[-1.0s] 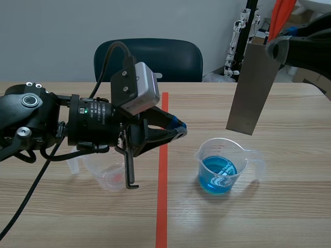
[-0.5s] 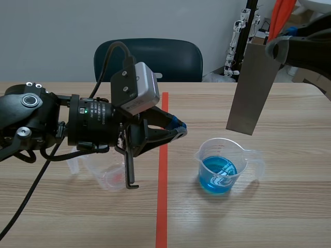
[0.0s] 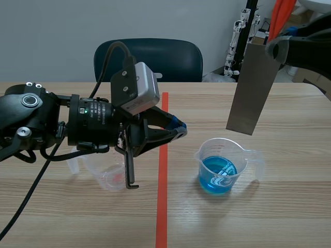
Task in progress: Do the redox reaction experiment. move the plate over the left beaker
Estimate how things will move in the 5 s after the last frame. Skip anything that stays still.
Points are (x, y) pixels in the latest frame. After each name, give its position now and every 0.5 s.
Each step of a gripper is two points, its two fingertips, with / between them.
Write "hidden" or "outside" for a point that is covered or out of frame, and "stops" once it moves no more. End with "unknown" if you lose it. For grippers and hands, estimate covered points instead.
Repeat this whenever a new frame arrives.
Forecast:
metal plate with red strap: (257, 78) (257, 77) (255, 76) (245, 77) (218, 70) (164, 70) (111, 69) (68, 66) (68, 75) (87, 81) (92, 78)
robot's left gripper: (182, 131)/(182, 131) (182, 131)/(182, 131) (144, 141)/(144, 141) (54, 166)/(54, 166) outside outside outside outside outside outside outside
robot's right gripper: (277, 45)/(277, 44) (277, 45)/(277, 44) (277, 42)/(277, 42) (265, 47)/(265, 47) (236, 35)/(236, 35) (171, 45)/(172, 44) (110, 31)/(111, 30) (55, 21)/(56, 21) (57, 42)/(58, 41) (82, 55)/(83, 54) (89, 50)/(89, 49)

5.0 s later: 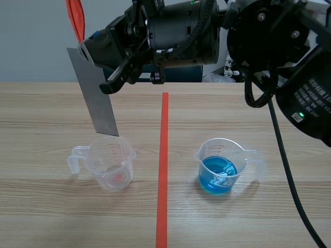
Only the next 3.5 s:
metal plate with red strap: (92, 78) (80, 86) (83, 83) stops
robot's right gripper: (89, 50)/(89, 49) (77, 57)/(78, 57) (79, 55)/(80, 54) stops

